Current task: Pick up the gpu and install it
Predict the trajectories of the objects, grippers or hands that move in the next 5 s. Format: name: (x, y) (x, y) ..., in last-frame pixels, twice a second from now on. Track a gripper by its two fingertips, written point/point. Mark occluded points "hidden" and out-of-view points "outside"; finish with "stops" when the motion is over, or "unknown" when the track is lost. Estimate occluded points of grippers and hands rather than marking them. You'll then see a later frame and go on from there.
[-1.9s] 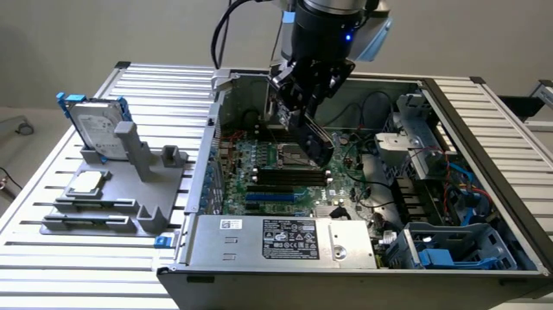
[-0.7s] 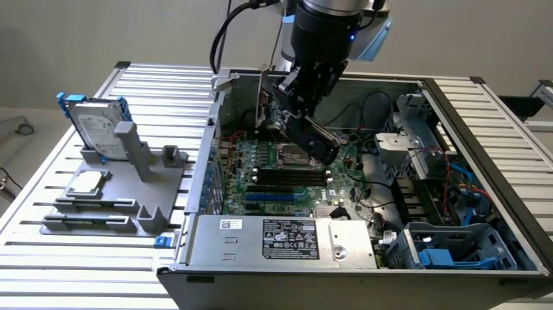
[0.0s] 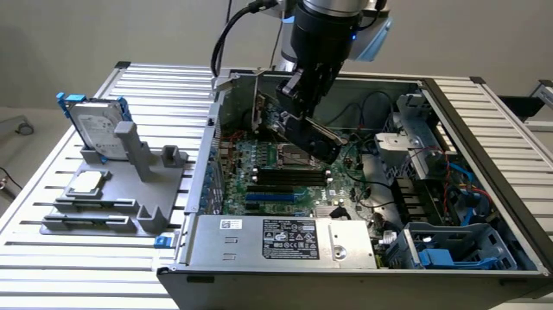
graphics card with black cooler: (299, 130) (298, 131) (298, 131) (297, 132) (296, 132) (296, 133) (297, 134) (298, 135) (296, 138) (290, 143) (284, 148)
gripper: (302, 121)/(296, 126) (301, 122)/(296, 127) (301, 122)/(297, 128) (300, 122)/(297, 129) (299, 123)/(297, 130) (298, 123)/(297, 130) (299, 124)/(299, 131) (302, 125)/(302, 132) (297, 128)/(297, 135) (286, 132)/(286, 139) (284, 138)/(284, 145)

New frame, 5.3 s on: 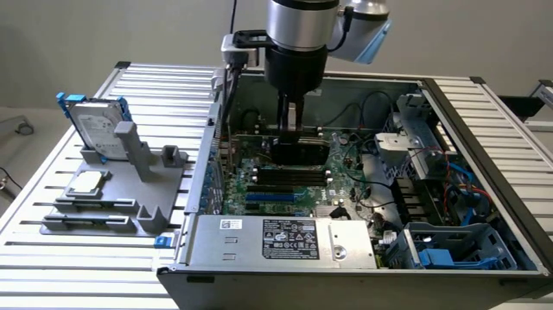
graphics card with black cooler: (281, 151) (279, 157) (278, 163) (277, 167) (277, 170) (277, 172) (276, 174) (274, 175) (273, 176) stops
gripper: (283, 141)/(284, 149) (282, 146)/(283, 154) (280, 151)/(281, 159) (280, 156)/(280, 164) (280, 157)/(280, 165) (280, 163)/(280, 171) (279, 164)/(280, 171) (277, 165)/(278, 173) (276, 167)/(277, 175) stops

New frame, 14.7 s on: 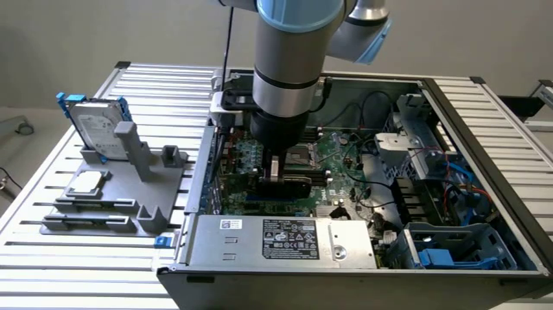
gripper: (268, 178)/(268, 186) (268, 178)/(268, 186) (268, 175)/(268, 189) (268, 172)/(268, 187) (268, 167)/(268, 182) (268, 165)/(268, 176) (268, 169)/(268, 169) stops

